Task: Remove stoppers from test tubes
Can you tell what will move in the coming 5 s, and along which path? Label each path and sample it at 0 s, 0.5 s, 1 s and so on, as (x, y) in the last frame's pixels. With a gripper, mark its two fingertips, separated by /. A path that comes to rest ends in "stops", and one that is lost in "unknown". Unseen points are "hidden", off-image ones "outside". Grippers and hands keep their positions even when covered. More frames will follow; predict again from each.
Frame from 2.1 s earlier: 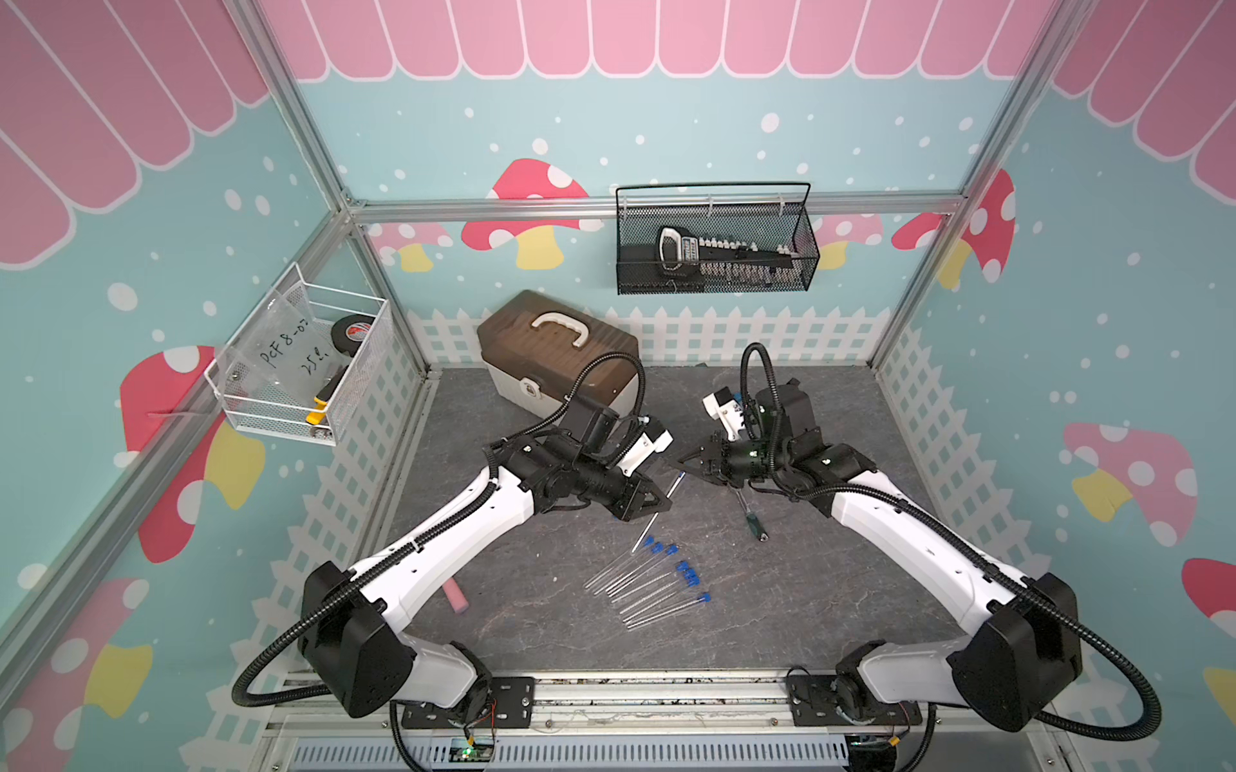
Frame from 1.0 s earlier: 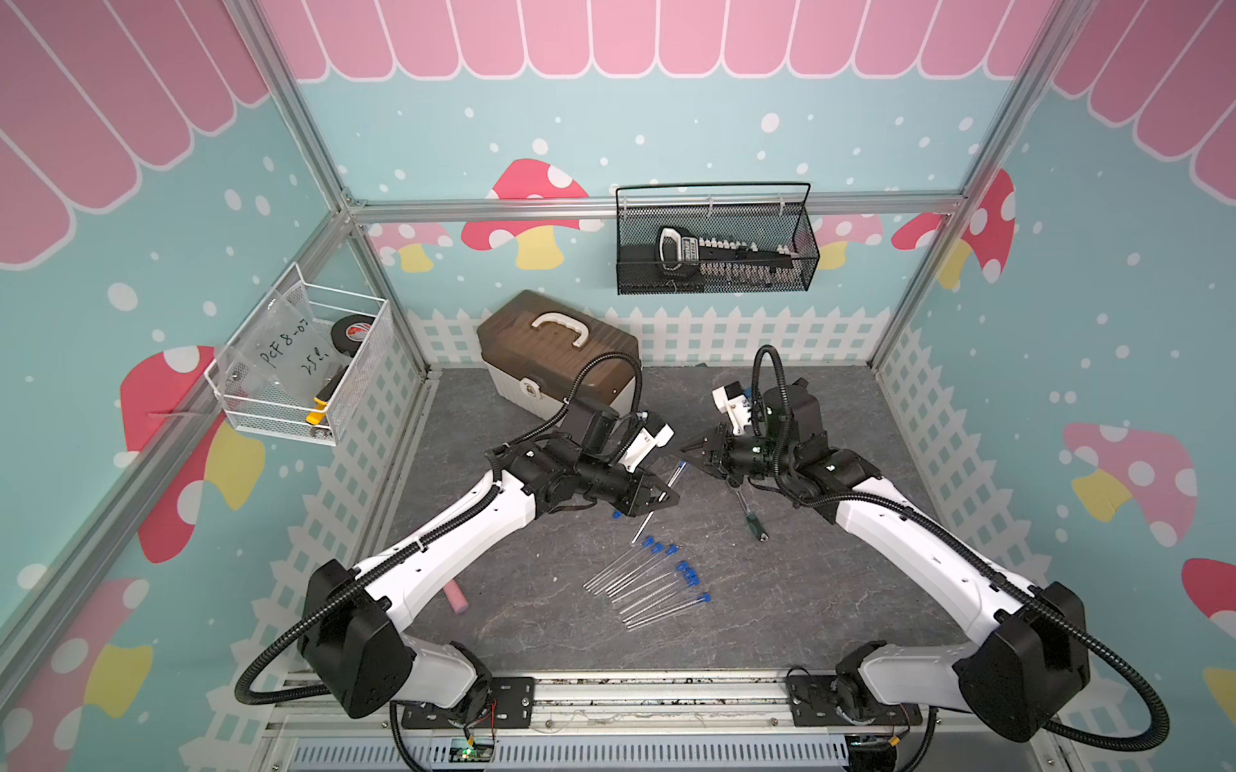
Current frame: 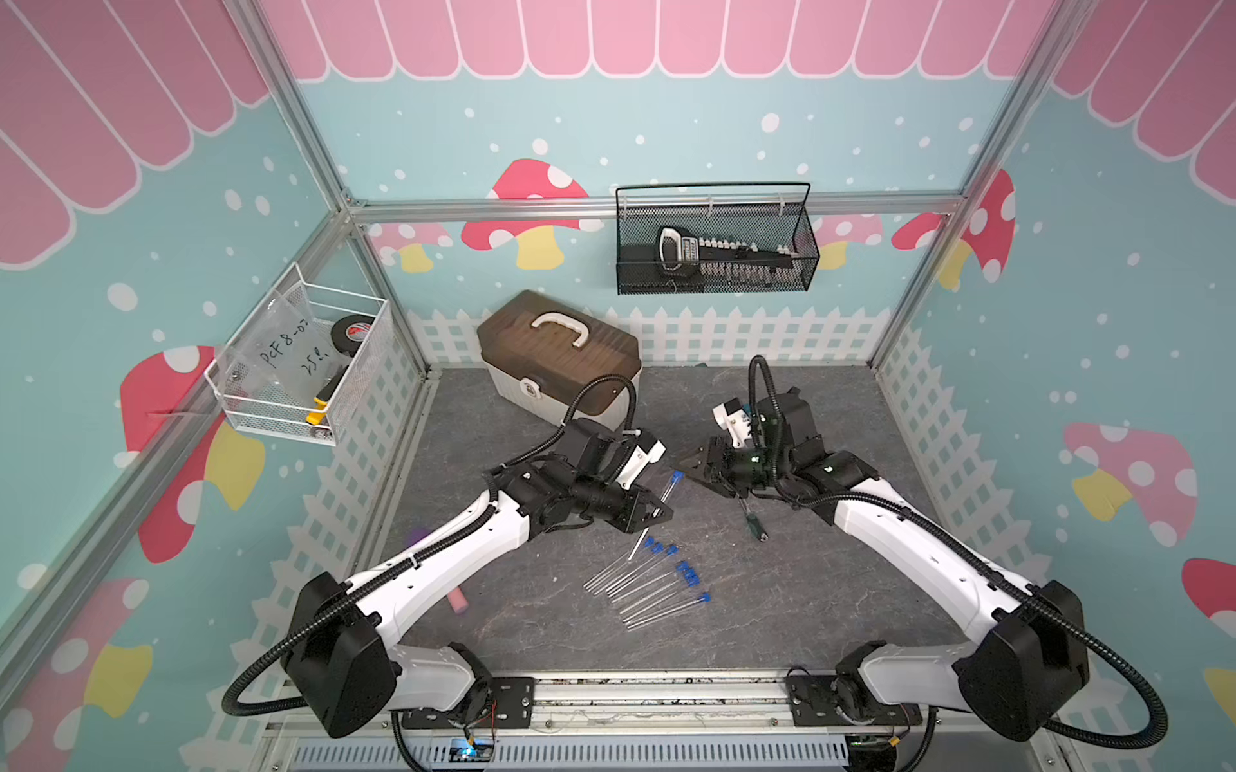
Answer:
blue stopper: (676, 477) (675, 478) (674, 479) (674, 479) (679, 482) (689, 495) (690, 515) (687, 513) (686, 511) (686, 510) (697, 492)
robot's left gripper: (665, 514)/(668, 515) (665, 513)/(668, 515) (666, 514)/(668, 515) (666, 514)/(669, 515) (665, 521)/(667, 522) (666, 542)/(667, 543) (664, 554)/(665, 555) (661, 549)/(661, 550) (661, 549)/(662, 550) (659, 549)/(660, 550) (668, 537)/(669, 538)
robot's right gripper: (672, 463)/(685, 474) (666, 472)/(674, 478) (668, 466)/(672, 469) (673, 462)/(675, 464) (671, 448)/(683, 459) (702, 468)/(713, 479) (683, 500)/(688, 508) (686, 509)/(688, 514) (685, 510)/(686, 514) (683, 510)/(683, 511) (696, 497)/(696, 498)

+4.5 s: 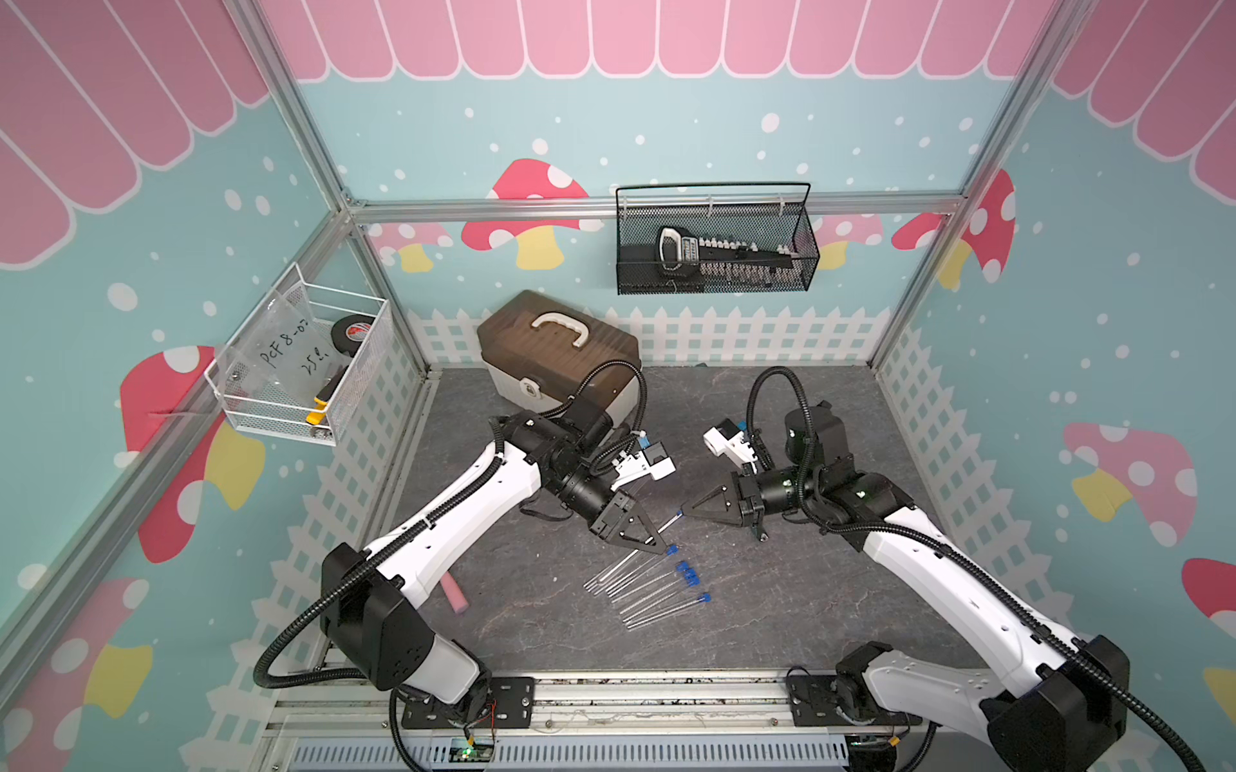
clear test tube: (649, 538) (650, 536) (647, 530) (627, 495) (646, 477) stops
blue stopper: (686, 511) (696, 493) (704, 478) (694, 492) (683, 519) (681, 514) (676, 508) (668, 496) stops
robot's left gripper: (660, 549)/(661, 550) (668, 538)/(668, 539) (658, 545)/(659, 546) (626, 510)/(629, 512) (657, 481)/(660, 482) (666, 478)/(673, 482) (667, 471)/(679, 477) (627, 489)/(645, 497) (614, 538)/(633, 547) (616, 547)/(631, 555) (613, 555)/(625, 562)
robot's right gripper: (683, 510)/(683, 511) (695, 498)/(695, 498) (710, 469)/(710, 471) (691, 494)/(692, 495) (685, 517)/(686, 518) (682, 516)/(684, 517) (678, 508)/(680, 509) (667, 488)/(677, 496) (680, 483)/(693, 490) (695, 509)/(708, 516) (697, 512)/(710, 519)

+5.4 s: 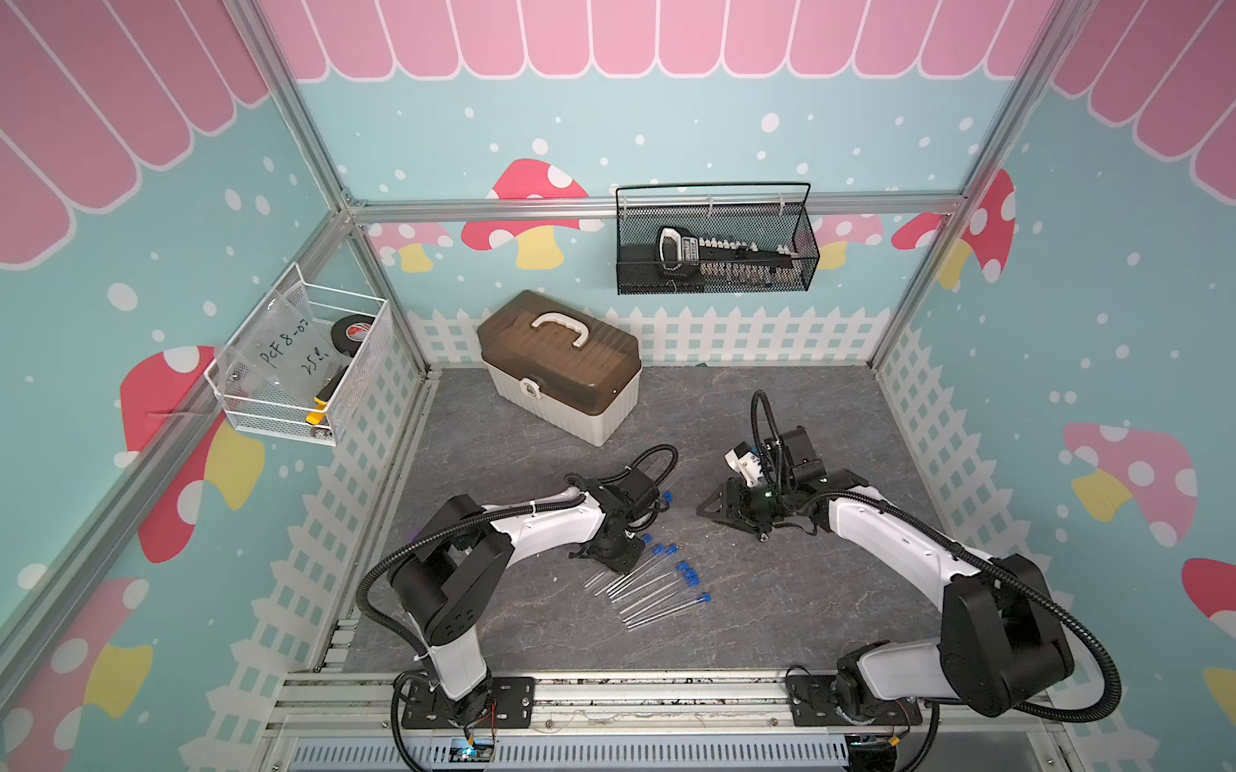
clear test tube: (616, 564) (616, 559) (620, 554) (631, 548) (642, 542) (647, 542) (645, 543) (644, 545) (647, 539) (649, 533) (636, 540)
blue stopper: (649, 538) (647, 534) (650, 528) (665, 518) (680, 508) (685, 508) (682, 510) (681, 509) (687, 505) (693, 503) (682, 512)
robot's left gripper: (614, 558)/(624, 565) (623, 557)/(626, 558) (625, 526)/(628, 528) (651, 528)/(654, 531) (653, 534)/(655, 537) (654, 537)/(656, 540) (654, 537)/(656, 540) (651, 539)/(653, 541) (655, 530)/(657, 533) stops
robot's right gripper: (698, 511)/(711, 519) (698, 510)/(712, 517) (698, 506)/(712, 513) (705, 493)/(718, 502) (685, 506)/(696, 513) (680, 499)/(687, 505) (678, 503)/(684, 508) (678, 508)/(680, 510) (687, 500)/(689, 502) (694, 499)/(695, 501) (699, 500)/(700, 502)

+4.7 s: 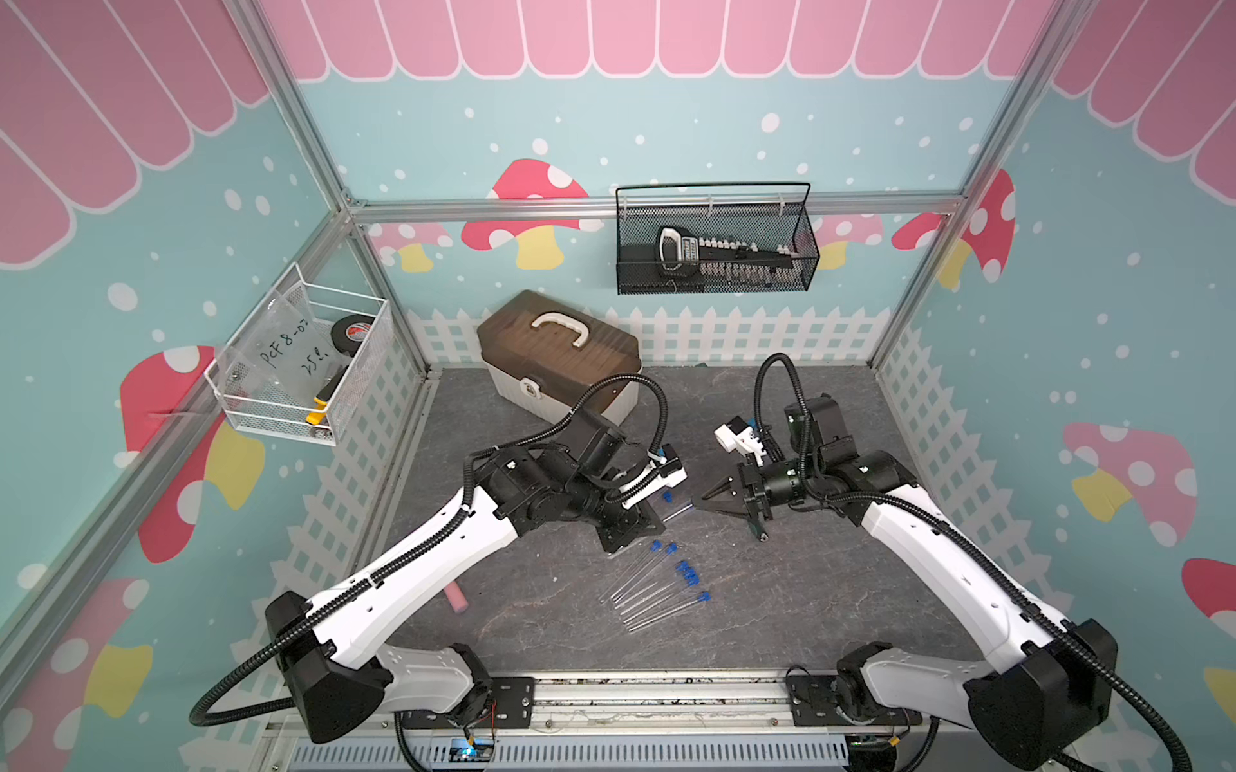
clear test tube: (649, 531) (625, 548) (614, 547) (622, 529) (626, 525) (626, 520) (626, 515) (619, 516) (606, 517) stops
blue stopper: (695, 502) (671, 521) (660, 521) (667, 500) (671, 493) (670, 489) (668, 482) (663, 485) (655, 492) (653, 502) (653, 505)
robot's left gripper: (655, 525)/(657, 528) (640, 534)/(641, 537) (617, 547)/(619, 550) (631, 521)/(633, 524) (634, 520)/(636, 522) (633, 517)/(635, 520) (625, 519)/(634, 531) (626, 522)/(628, 525) (611, 521)/(613, 526) stops
robot's right gripper: (695, 500)/(696, 502) (710, 492)/(711, 493) (701, 501)/(709, 509) (661, 497)/(675, 509) (647, 497)/(650, 500) (645, 495)/(647, 497) (644, 488)/(646, 490) (644, 484)/(651, 493) (668, 485)/(677, 495) (653, 497)/(657, 503) (650, 497)/(653, 501)

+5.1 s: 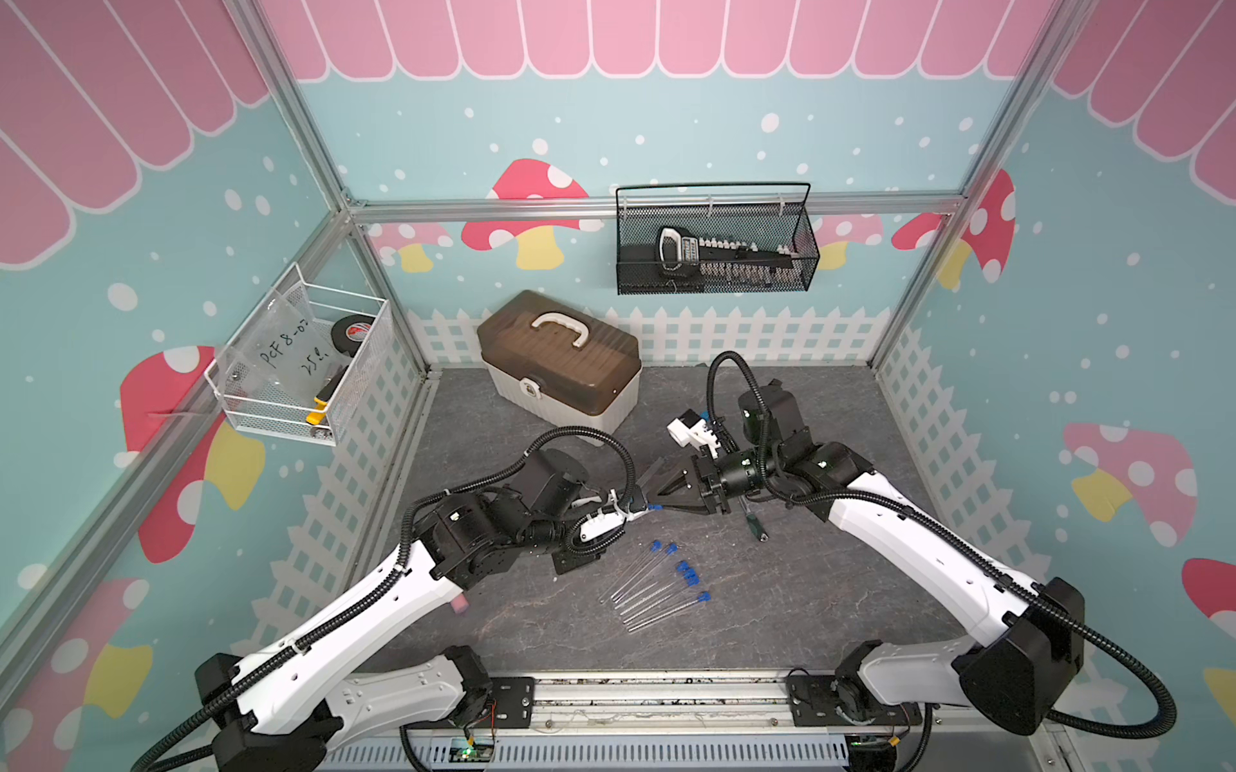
clear test tube: (605, 525) (605, 525) (605, 525) (605, 525) (605, 527) (611, 528) (611, 528) (624, 519) (659, 501) (674, 493) (672, 488)
blue stopper: (653, 506) (653, 506) (653, 506) (653, 506) (653, 508) (658, 508) (672, 502) (693, 515) (709, 529) (710, 531) (701, 522)
robot's left gripper: (608, 524)/(609, 529) (606, 525)/(608, 530) (606, 524)/(607, 529) (605, 524)/(607, 529) (605, 524)/(606, 529) (604, 525)/(606, 530) (608, 526)/(610, 530) (609, 528)/(611, 533) (672, 512)/(675, 515) (686, 509)/(689, 513) (678, 501)/(693, 515)
robot's right gripper: (649, 497)/(652, 502) (648, 498)/(652, 503) (648, 499)/(651, 503) (648, 498)/(652, 503) (648, 501)/(651, 505) (651, 503)/(653, 505) (674, 497)/(675, 498) (690, 509)/(692, 510) (721, 530)/(724, 532) (711, 527)/(714, 529) (702, 519)/(705, 521)

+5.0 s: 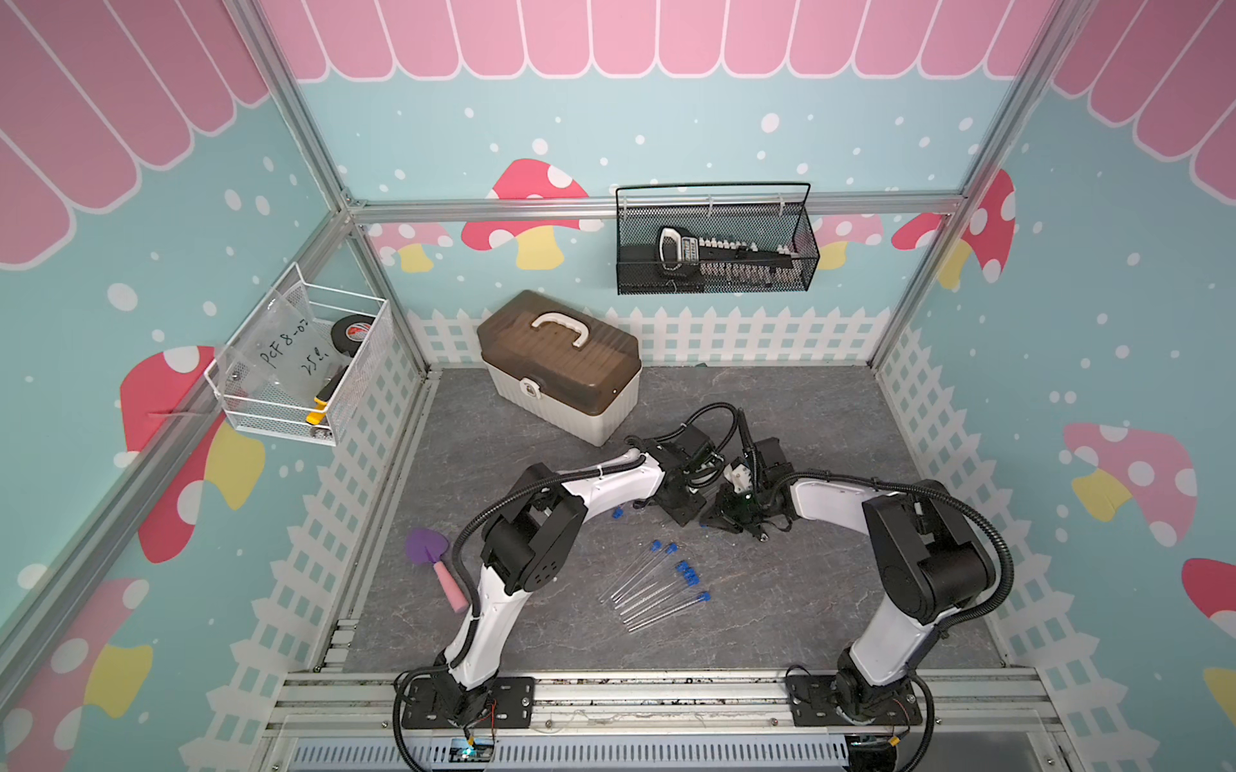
clear test tube: (624, 571) (624, 571) (624, 571) (624, 571) (621, 553) (619, 530) stops
blue stopper: (655, 546) (655, 546) (653, 545) (651, 544) (654, 526) (658, 503) (657, 513) stops
robot's left gripper: (679, 502)/(694, 516) (632, 515)/(651, 531) (610, 555)/(628, 569) (616, 562)/(630, 573) (627, 561)/(628, 561) (629, 517)/(630, 518) (615, 535)/(615, 537) stops
robot's right gripper: (703, 521)/(706, 522) (696, 501)/(711, 511) (709, 507)/(726, 516) (712, 516)/(729, 525) (712, 514)/(729, 524) (710, 487)/(728, 497) (672, 493)/(688, 502) (646, 512)/(660, 520) (648, 520)/(659, 526) stops

